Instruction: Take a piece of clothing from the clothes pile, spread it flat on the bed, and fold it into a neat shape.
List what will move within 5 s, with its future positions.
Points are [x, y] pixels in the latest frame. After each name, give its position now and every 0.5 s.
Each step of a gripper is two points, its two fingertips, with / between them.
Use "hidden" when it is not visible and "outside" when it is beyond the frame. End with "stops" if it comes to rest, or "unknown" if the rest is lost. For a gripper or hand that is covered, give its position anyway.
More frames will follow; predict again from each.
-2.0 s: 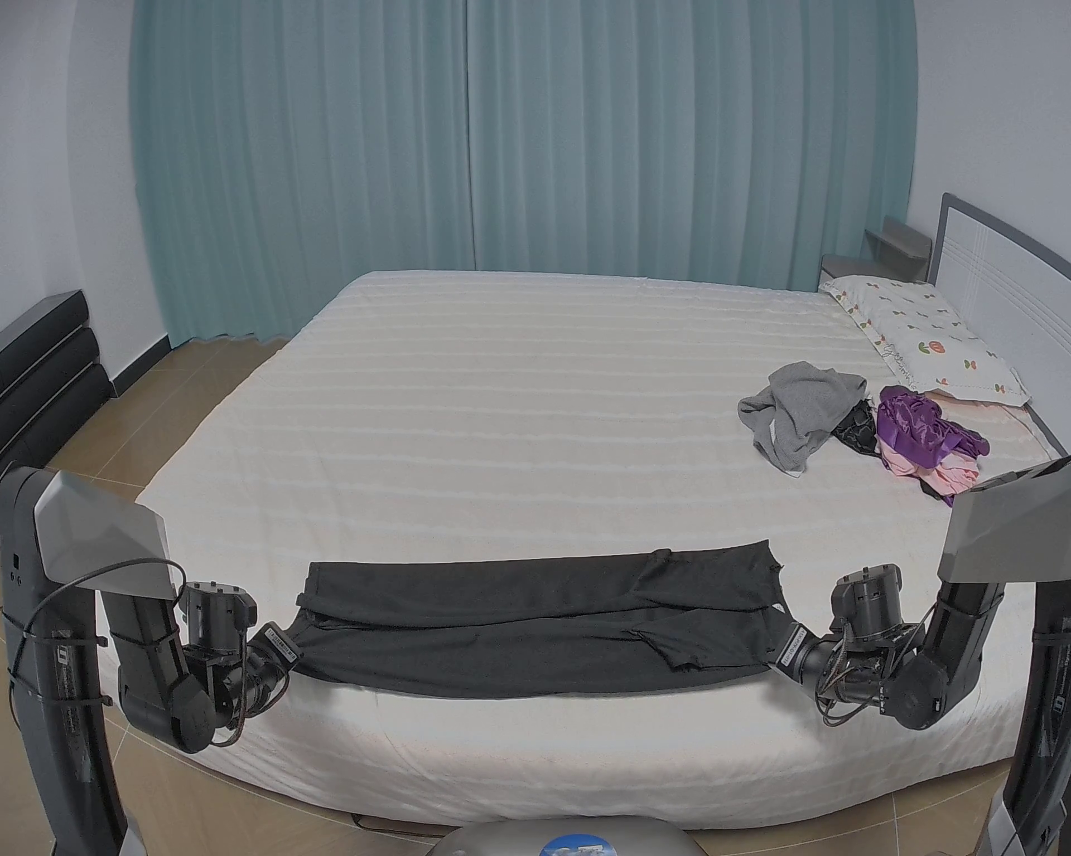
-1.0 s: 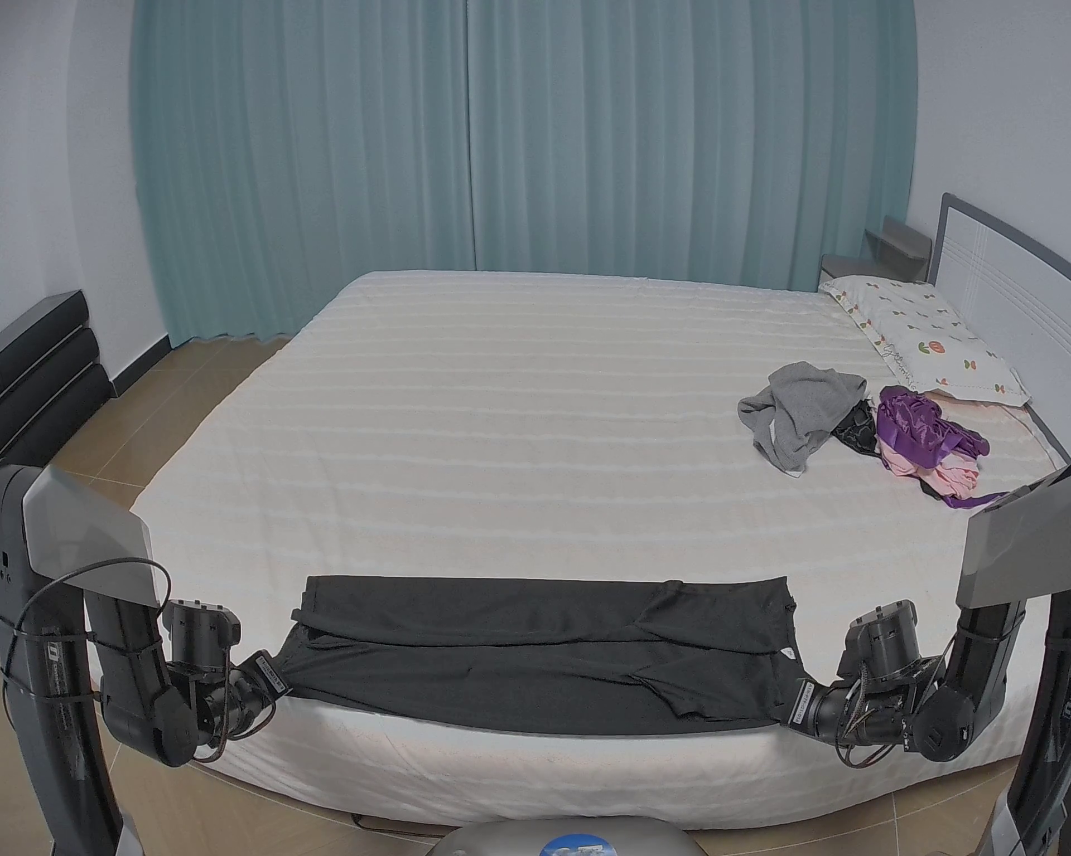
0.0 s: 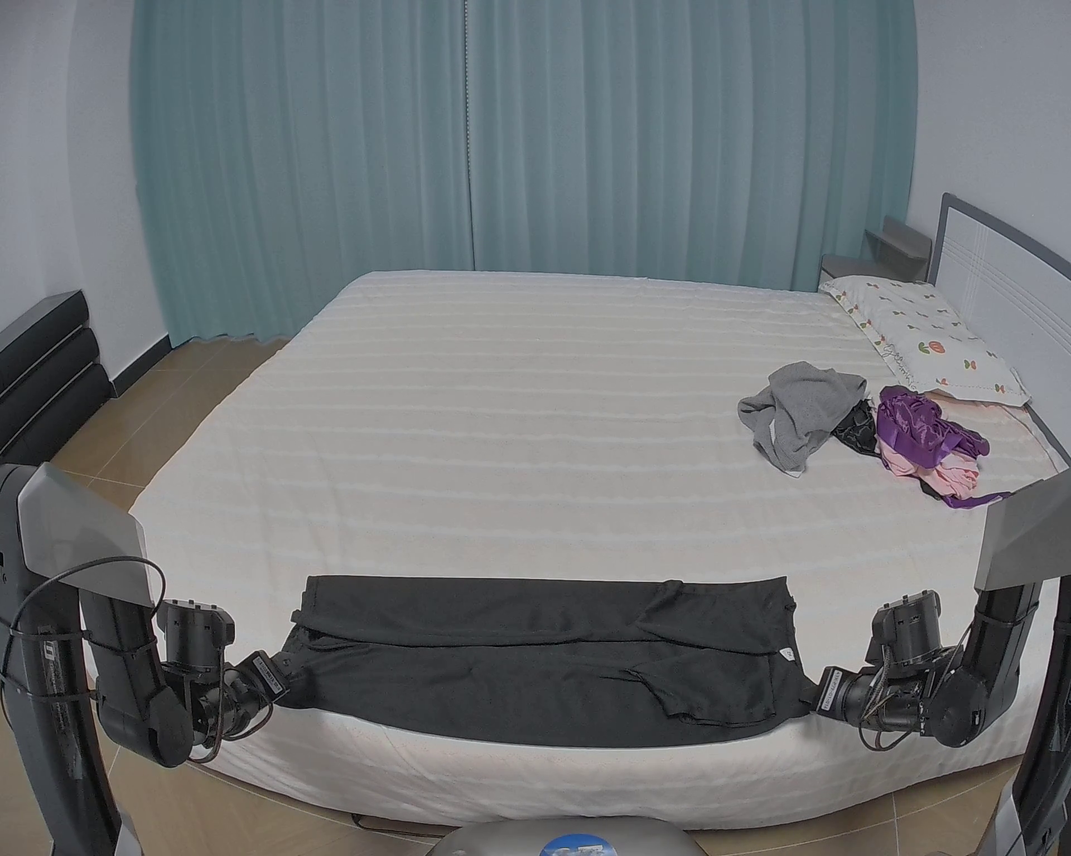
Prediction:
robot's left gripper: [246, 700]/[298, 663] [246, 700]/[297, 663] [243, 694]/[294, 656] [260, 670]/[302, 623] [279, 658]/[329, 622] [281, 647]/[333, 614] [301, 652]/[356, 622] [317, 648]/[373, 618] [296, 628]/[345, 589] [261, 623]/[305, 581] [274, 635]/[323, 604]
robot's right gripper: [803, 695]/[827, 702] [819, 697]/[823, 699] [797, 686]/[851, 698] [787, 633]/[835, 665] [784, 633]/[832, 666] [784, 635]/[832, 667] [781, 640]/[829, 672] [779, 643]/[828, 674] stops

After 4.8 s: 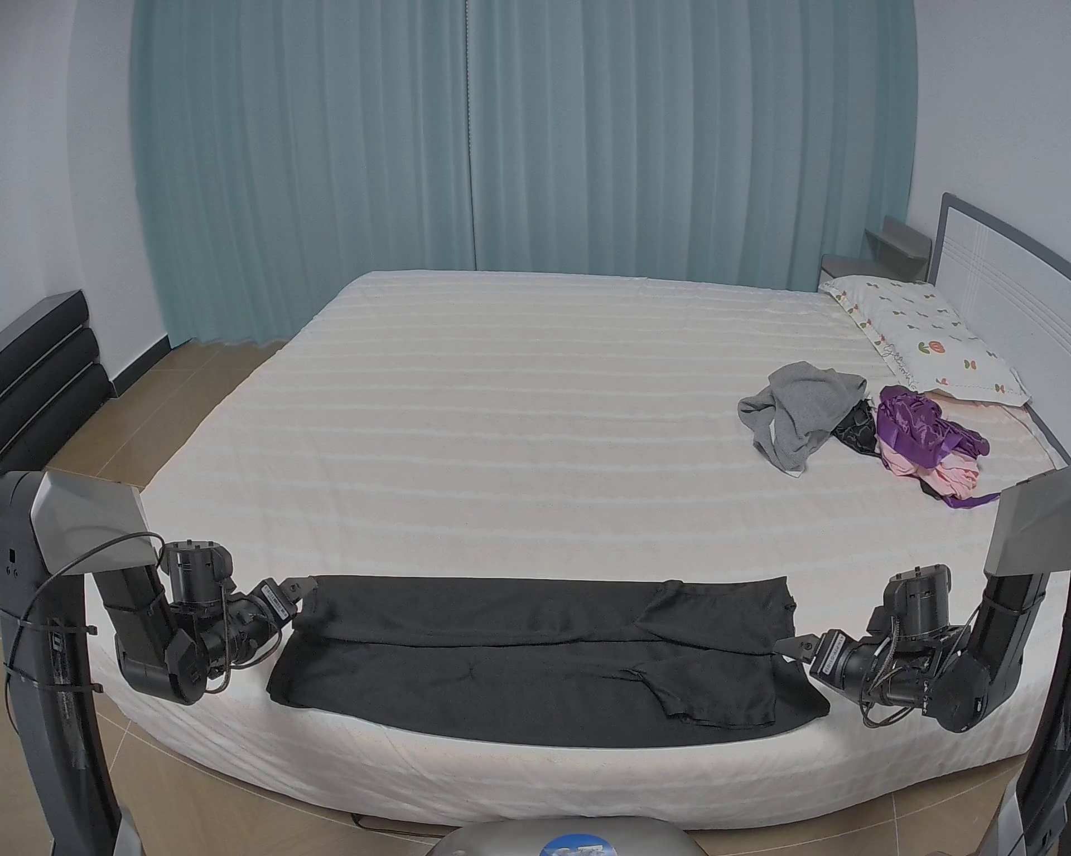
black trousers: [549, 659] [549, 659] [549, 659] [549, 659] [548, 659] [546, 652] [543, 641] [525, 638] [492, 640] [445, 643] [396, 645]
robot's left gripper: [267, 624]/[311, 584] [279, 617]/[333, 594] [293, 630]/[349, 610] [317, 629]/[322, 627] [314, 620]/[318, 618] [313, 616]/[318, 614] [314, 601]/[319, 598] [320, 587]/[325, 584] [336, 572]/[341, 569] [365, 573]/[370, 569] [388, 580]/[393, 576]
robot's right gripper: [778, 648]/[827, 679] [775, 651]/[824, 682] [772, 654]/[822, 684] [772, 653]/[822, 684] [783, 641]/[829, 675] [789, 632]/[833, 668] [789, 629]/[833, 667] [793, 613]/[834, 654] [789, 612]/[828, 655] [778, 613]/[816, 657] [770, 620]/[809, 663]

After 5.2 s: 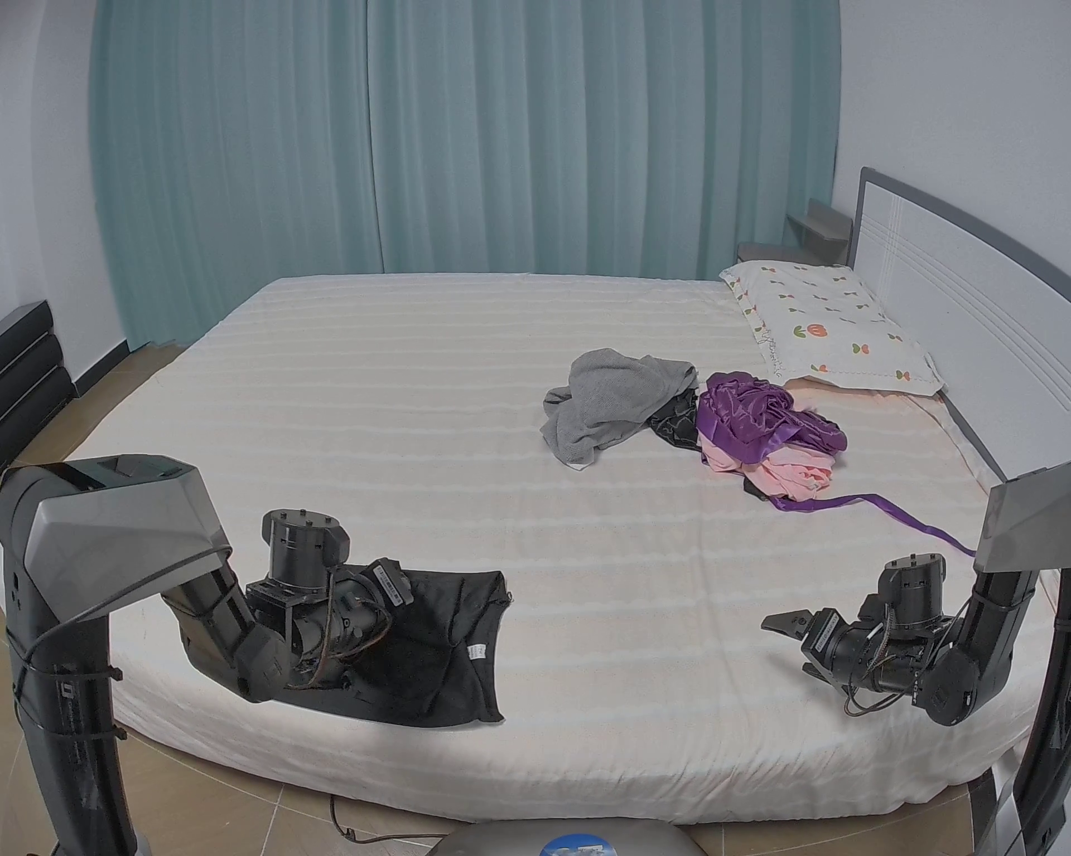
black trousers: [377, 645] [373, 650] [373, 650] [373, 650] [387, 651] [452, 652] [529, 654] [602, 652] [611, 662] stops
robot's left gripper: [399, 589]/[404, 586] [419, 600]/[427, 594] [401, 608]/[453, 560] [373, 590]/[415, 529] [325, 600]/[353, 534] [310, 600]/[334, 536] [311, 608]/[335, 545] [312, 611]/[336, 549] [314, 616]/[341, 555] stops
robot's right gripper: [765, 624]/[805, 667] [762, 628]/[803, 669] [760, 632]/[801, 673] [761, 632]/[802, 673] [729, 632]/[773, 669] [662, 614]/[716, 645] [603, 581]/[662, 614] [611, 604]/[671, 635] [627, 597]/[685, 629] [666, 620]/[670, 622] [698, 598]/[701, 599]

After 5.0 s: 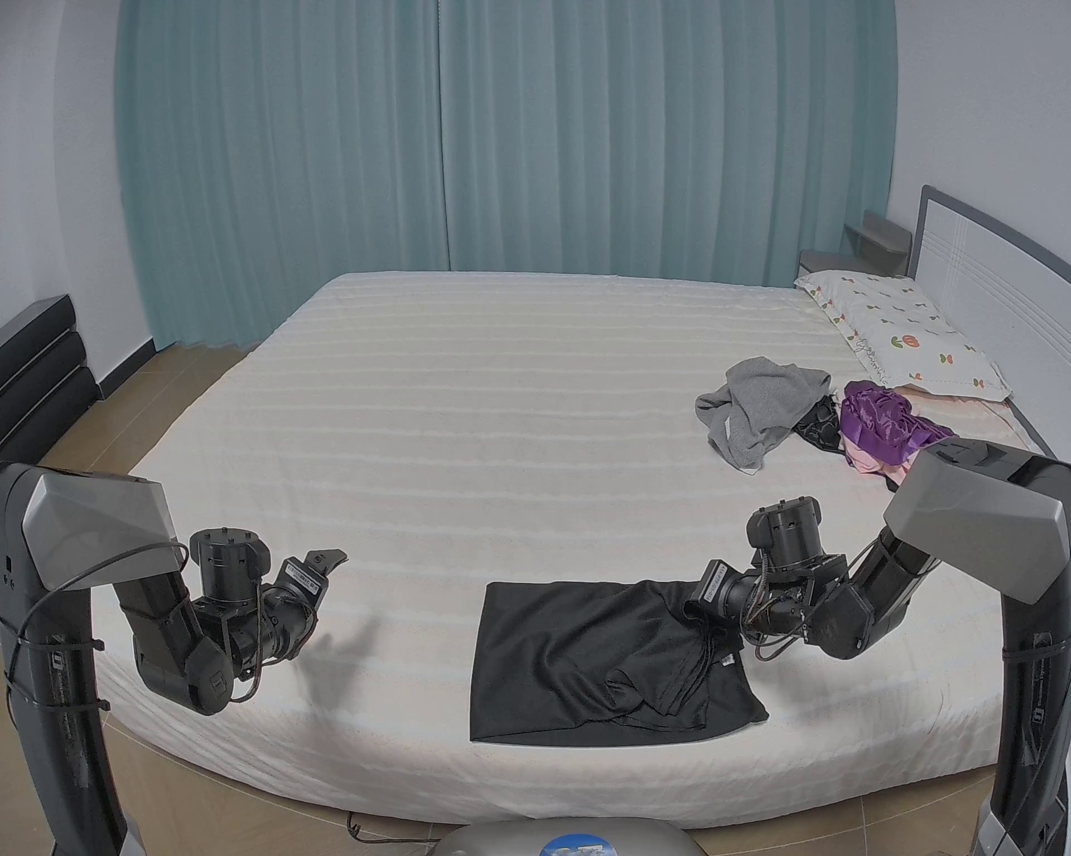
robot's right gripper: [698, 598]/[701, 599] [726, 577]/[729, 579] [722, 573]/[731, 580] [679, 565]/[726, 604] [705, 577]/[712, 583] [720, 571]/[723, 574] [704, 567]/[749, 606] [682, 653]/[732, 671] [653, 681]/[705, 691] [648, 679]/[693, 688] [676, 687]/[679, 687]

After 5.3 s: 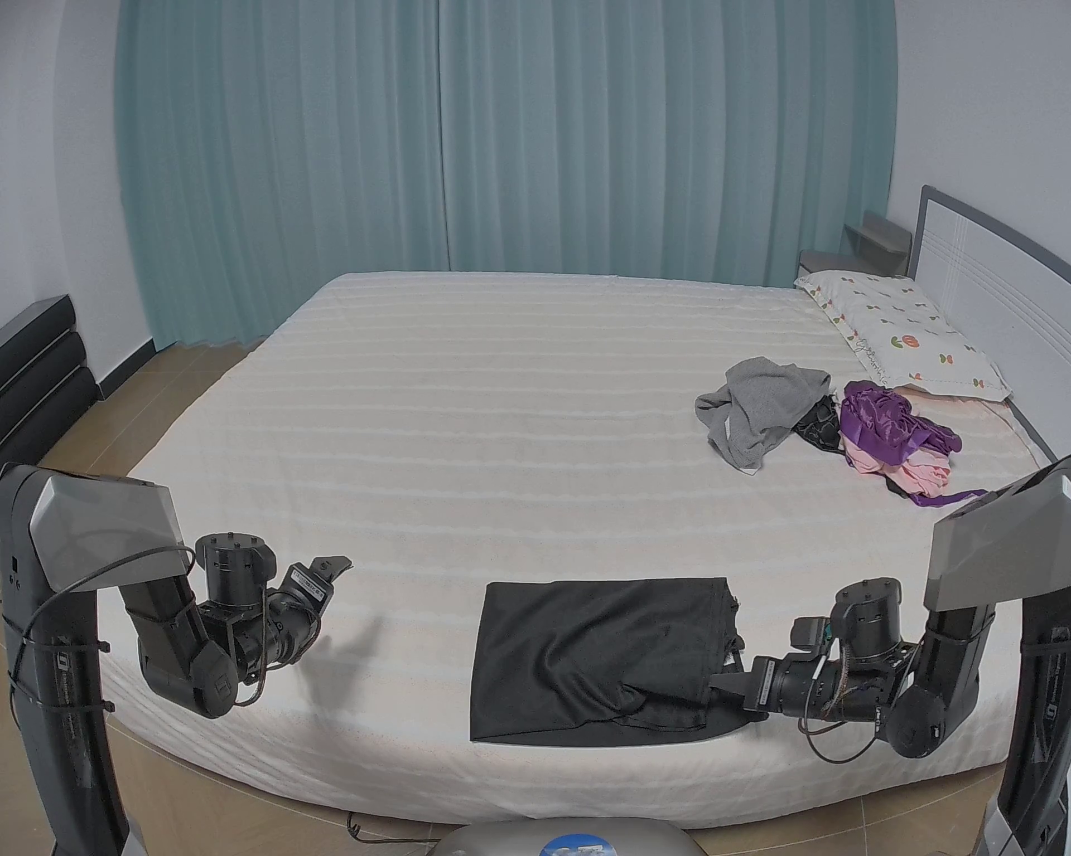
robot's right gripper: [711, 680]/[714, 680] [753, 681]/[756, 681] [767, 691]/[770, 690] [740, 697]/[785, 687] [708, 595]/[754, 612] [684, 552]/[729, 579] [677, 561]/[723, 585] [678, 562]/[724, 586] [697, 578]/[705, 582] [719, 570]/[722, 571] [688, 565]/[726, 587]

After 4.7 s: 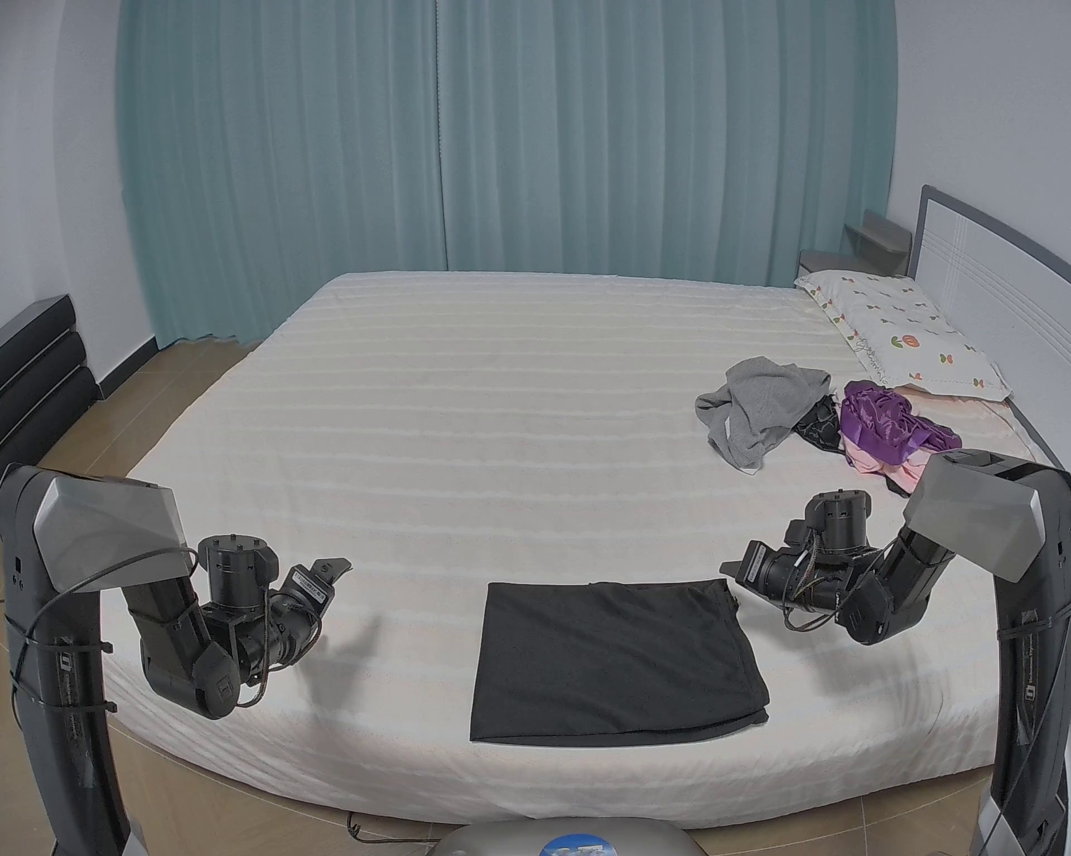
black trousers: [614, 664] [614, 664] [614, 664] [615, 663] [618, 660] [619, 659] [619, 660] [619, 660] [618, 658] [615, 645] [607, 639]
robot's left gripper: [315, 623]/[347, 566] [314, 623]/[347, 566] [314, 623]/[347, 567] [315, 623]/[347, 567] [315, 624]/[347, 567] [315, 624]/[347, 567] [316, 624]/[349, 568] [317, 624]/[350, 567] [332, 625]/[367, 569] [362, 634]/[403, 582] [405, 620]/[454, 574]
robot's right gripper: [722, 569]/[724, 571] [679, 568]/[724, 593] [701, 592]/[703, 593] [724, 575]/[726, 577] [739, 568]/[741, 570] [743, 569]/[745, 571] [734, 577]/[738, 580] [717, 562]/[760, 591] [722, 565]/[768, 597] [729, 569]/[767, 615] [725, 583]/[762, 629]

